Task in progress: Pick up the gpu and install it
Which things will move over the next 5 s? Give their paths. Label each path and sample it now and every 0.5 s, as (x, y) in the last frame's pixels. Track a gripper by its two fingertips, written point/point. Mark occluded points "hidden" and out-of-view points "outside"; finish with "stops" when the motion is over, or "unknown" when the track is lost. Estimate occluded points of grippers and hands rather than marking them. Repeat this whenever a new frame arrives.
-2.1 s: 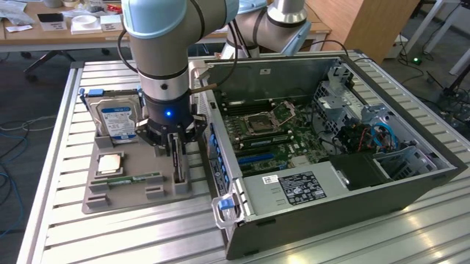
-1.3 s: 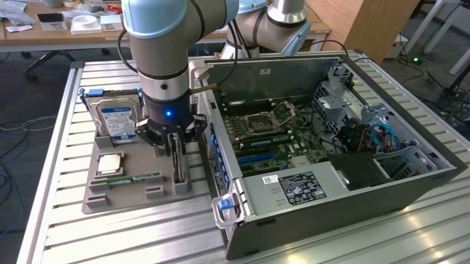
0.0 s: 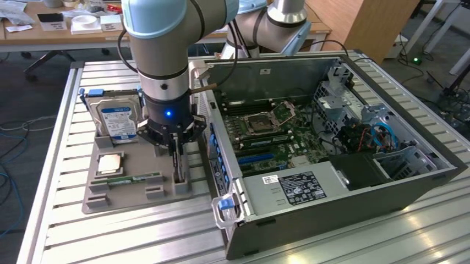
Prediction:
graphics card with metal bracket: (177, 155) (177, 155) (177, 155) (177, 155) (176, 153) (176, 150) (175, 141) (174, 127) (173, 117) (172, 109) (171, 103)
gripper: (180, 153)/(172, 154) (180, 153)/(172, 154) (179, 153)/(172, 154) (180, 153)/(172, 154) (179, 150)/(172, 151) (179, 147)/(171, 148) (179, 143)/(171, 144) (177, 124)/(168, 125) (176, 118)/(167, 119) (176, 110)/(167, 111) (175, 101)/(165, 102)

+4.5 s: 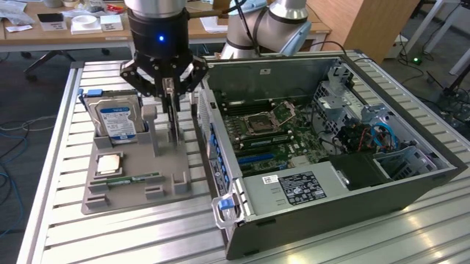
graphics card with metal bracket: (172, 109) (171, 103) (171, 97) (170, 91) (170, 86) (170, 84) (170, 83) (172, 83) (179, 83) (185, 82) (192, 82)
gripper: (176, 110)/(167, 111) (175, 101)/(165, 102) (174, 93)/(164, 94) (174, 88)/(164, 89) (173, 85)/(163, 86) (173, 83)/(163, 84) (173, 83)/(163, 84) (174, 83)/(164, 84) (178, 83)/(168, 84) (185, 82)/(175, 83) (192, 81)/(183, 82)

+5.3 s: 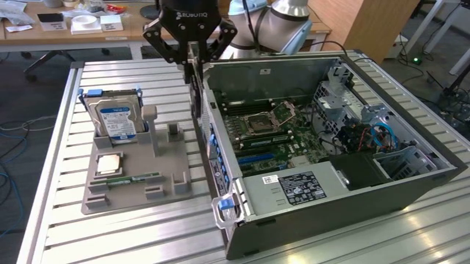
graphics card with metal bracket: (196, 82) (206, 81) (220, 80) (232, 79) (245, 78) (258, 77) (268, 77) (277, 76) (285, 75) (293, 74) (300, 73)
gripper: (197, 81)/(187, 81) (207, 80)/(198, 80) (218, 78)/(209, 79) (231, 77)/(222, 78) (243, 76)/(234, 76) (254, 74)/(246, 75) (266, 73)/(257, 74) (276, 72)/(268, 73) (285, 72)/(277, 72) (293, 71)/(286, 71) (302, 70)/(294, 70)

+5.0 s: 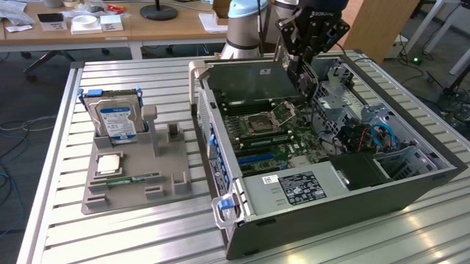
graphics card with metal bracket: (300, 73) (307, 72) (310, 72) (311, 72) (312, 72) (314, 72) (319, 71) (322, 71) stops
gripper: (302, 70)/(294, 70) (310, 69)/(302, 70) (313, 69)/(305, 69) (313, 69)/(306, 69) (314, 69)/(307, 69) (316, 69)/(309, 69) (321, 68)/(314, 69) (326, 68)/(319, 68) stops

